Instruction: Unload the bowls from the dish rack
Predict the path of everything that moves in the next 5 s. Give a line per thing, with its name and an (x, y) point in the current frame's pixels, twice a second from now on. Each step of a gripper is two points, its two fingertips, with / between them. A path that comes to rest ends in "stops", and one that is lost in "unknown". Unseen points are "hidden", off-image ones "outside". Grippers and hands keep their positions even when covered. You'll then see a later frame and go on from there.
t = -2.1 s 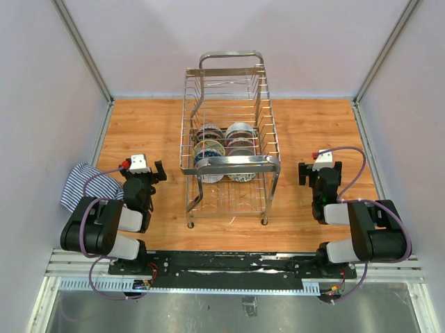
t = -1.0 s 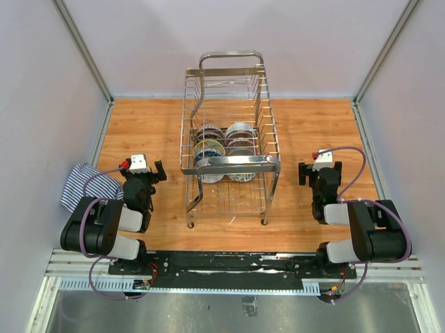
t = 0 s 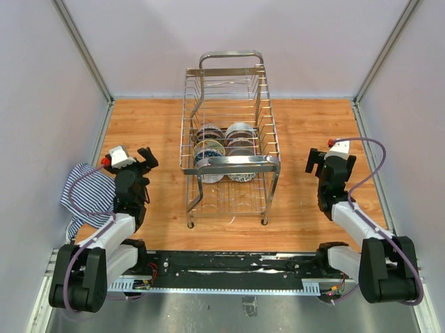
robot's left gripper: (125, 156)/(147, 147) (142, 154)/(163, 150) (167, 155)/(183, 158) (179, 158)/(191, 164) (187, 159)/(196, 165) (192, 164)/(199, 169) (195, 165)/(199, 168) stops
robot's right gripper: (315, 158)/(341, 163) (300, 156)/(325, 156) (282, 161)/(301, 155) (269, 163)/(284, 154) (261, 165)/(272, 156) (259, 165)/(270, 156) (260, 166)/(270, 156) (258, 164)/(267, 156) (254, 165)/(262, 157) (254, 166)/(262, 158) (251, 167)/(259, 160)

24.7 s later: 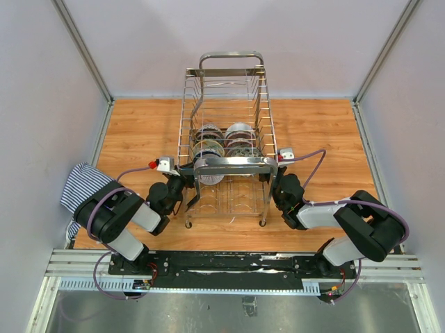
pale purple striped bowl: (210, 170) (210, 170) (210, 170) (212, 171) (212, 171) (211, 171) (209, 168) (202, 163) (187, 159) (167, 161) (166, 168)
dark floral patterned bowl: (245, 162) (246, 162) (246, 162) (248, 162) (248, 162) (250, 160) (253, 157) (261, 156) (275, 155) (290, 161) (297, 166)
robot's left gripper: (196, 163)/(197, 163) (197, 162)/(198, 162) (196, 164)/(197, 164) (199, 164)/(201, 164) (200, 166)/(202, 166) (201, 166)/(201, 166) (198, 161)/(199, 161) (190, 158)/(191, 158) (175, 158)/(176, 158) (154, 164)/(154, 164) (153, 171)/(153, 170)
robot's right gripper: (260, 155)/(261, 155) (260, 155)/(261, 155) (261, 156)/(262, 156) (261, 156)/(263, 156) (262, 156)/(263, 156) (263, 155)/(264, 155) (266, 153)/(267, 152) (270, 151)/(272, 151) (288, 152)/(289, 152) (305, 162)/(306, 162) (311, 169)/(313, 170)

